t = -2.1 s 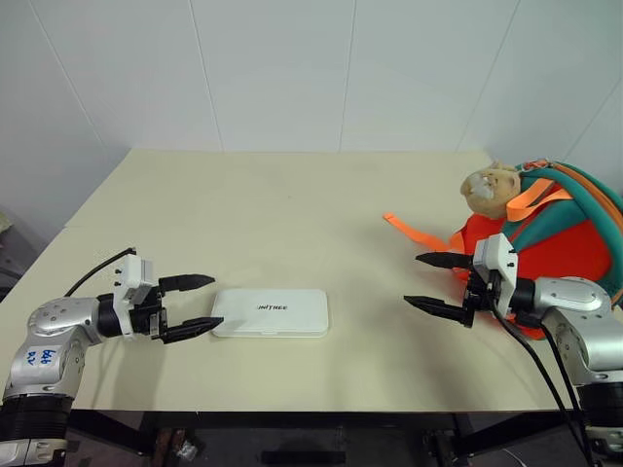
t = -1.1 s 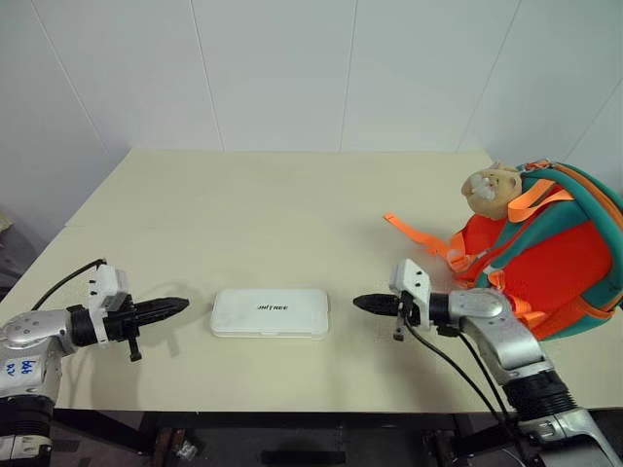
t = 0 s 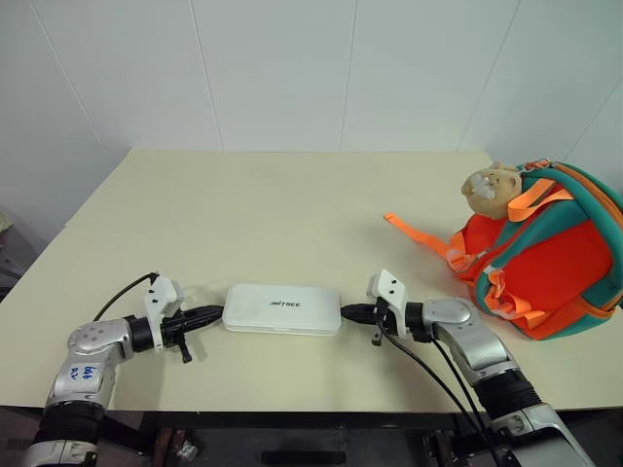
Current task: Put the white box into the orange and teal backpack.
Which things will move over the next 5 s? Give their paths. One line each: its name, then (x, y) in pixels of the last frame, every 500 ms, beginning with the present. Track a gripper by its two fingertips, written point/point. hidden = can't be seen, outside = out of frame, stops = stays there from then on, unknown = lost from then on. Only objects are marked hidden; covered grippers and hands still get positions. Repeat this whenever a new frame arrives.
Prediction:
white box: (282, 309) (318, 311) (326, 312) (323, 313) (323, 313) (323, 313) (320, 308) (315, 302) (311, 299) (295, 288) (292, 274)
left gripper: (224, 307)/(224, 311) (260, 313)/(260, 317) (257, 312)/(260, 321) (243, 306)/(251, 320) (254, 306)/(264, 310) (273, 313)/(282, 311) (277, 308)/(287, 302) (281, 301)/(290, 291) (277, 301)/(286, 292) (261, 294)/(269, 285) (258, 284)/(265, 274)
right gripper: (341, 309)/(340, 312) (375, 307)/(375, 311) (386, 301)/(383, 312) (392, 290)/(380, 307) (389, 295)/(373, 304) (378, 313)/(362, 321) (374, 316)/(358, 326) (371, 318)/(355, 330) (379, 312)/(361, 328) (430, 281)/(406, 296) (528, 259)/(484, 266)

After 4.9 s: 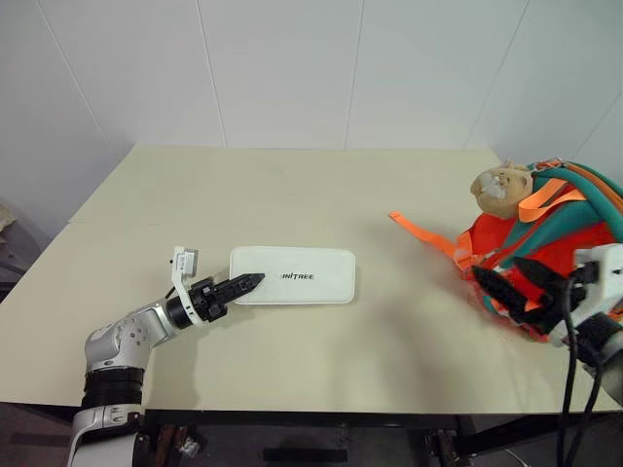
white box: (292, 275) (289, 276) (285, 278) (287, 275) (281, 271) (246, 260) (222, 257) (220, 233) (220, 203) (263, 215) (304, 225)
orange and teal backpack: (557, 249) (552, 246) (547, 243) (544, 241) (533, 237) (465, 222) (370, 250) (371, 261) (373, 267) stops
plush hamster zipper charm: (501, 191) (499, 185) (497, 179) (493, 177) (478, 174) (391, 185) (311, 233) (329, 252) (341, 269) (345, 266) (348, 263)
left gripper: (258, 285)/(265, 275) (256, 286)/(262, 276) (253, 288)/(259, 278) (255, 284)/(261, 275) (250, 281)/(256, 271) (218, 271)/(223, 262) (195, 269)/(199, 259) (186, 248)/(191, 237) (177, 222)/(182, 209) (224, 221)/(232, 220) (269, 216)/(280, 228)
right gripper: (512, 258)/(472, 267) (518, 250)/(476, 253) (506, 239)/(467, 238) (490, 227)/(466, 222) (469, 225)/(462, 217) (382, 229)/(371, 221) (351, 283)/(340, 279) (366, 295)/(355, 291) (372, 301)/(361, 298) (370, 302)/(360, 299) (367, 303)/(356, 300)

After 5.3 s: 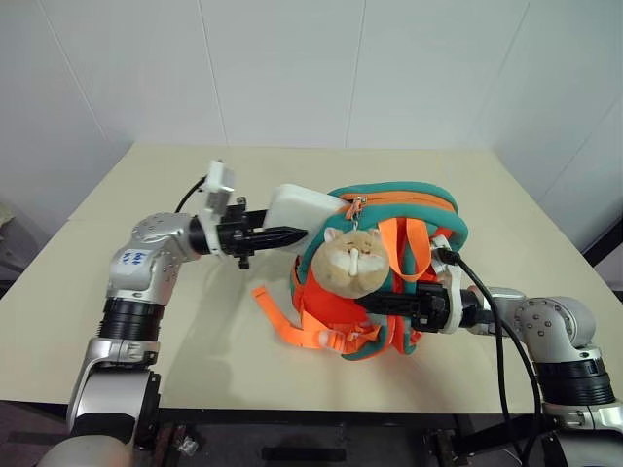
orange and teal backpack: (377, 266) (379, 267) (378, 268) (373, 269) (368, 270) (366, 270) stops
plush hamster zipper charm: (350, 262) (353, 261) (351, 264) (342, 267) (334, 270) (331, 270) (329, 270) (325, 271) stops
left gripper: (296, 213)/(309, 233) (335, 232)/(341, 252) (332, 232)/(335, 255) (304, 220)/(302, 249) (276, 207)/(270, 243) (274, 224)/(270, 250) (268, 240)/(267, 252) (278, 253)/(278, 257) (303, 251)/(303, 256) (284, 235)/(286, 245) (283, 225)/(283, 254)
right gripper: (365, 304)/(354, 301) (360, 304)/(349, 301) (357, 305)/(346, 302) (354, 306)/(343, 303) (351, 306)/(341, 304) (349, 306)/(338, 304) stops

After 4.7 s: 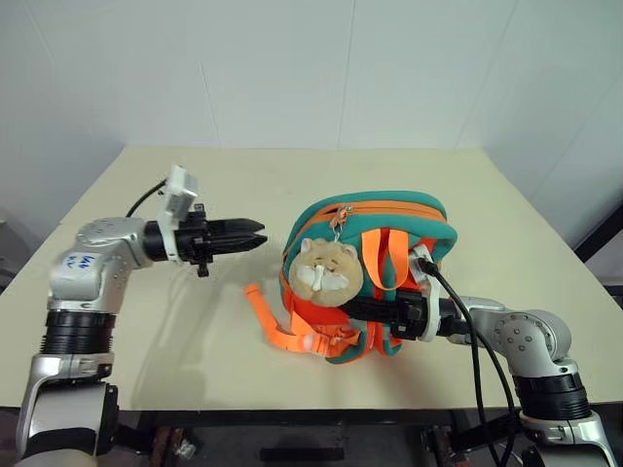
plush hamster zipper charm: (326, 272) (320, 271) (328, 274) (332, 258) (329, 228) (301, 229) (226, 260) (250, 285) (247, 289) (263, 283) (258, 289)
left gripper: (265, 226)/(268, 238) (296, 224)/(294, 265) (313, 256)/(318, 306) (333, 247)/(342, 297) (322, 224)/(337, 247) (293, 224)/(308, 244) (222, 257)/(233, 270) (250, 283)/(259, 294) (245, 283)/(260, 307) (212, 270)/(228, 306) (200, 271)/(215, 308)
right gripper: (348, 309)/(337, 306) (344, 308)/(333, 306) (344, 308)/(333, 306) (347, 302)/(336, 299) (342, 306)/(330, 304) (340, 308)/(329, 306) (337, 310)/(326, 307) (337, 310)/(326, 307) (330, 305)/(329, 316) (396, 289)/(387, 328) (458, 276)/(451, 321)

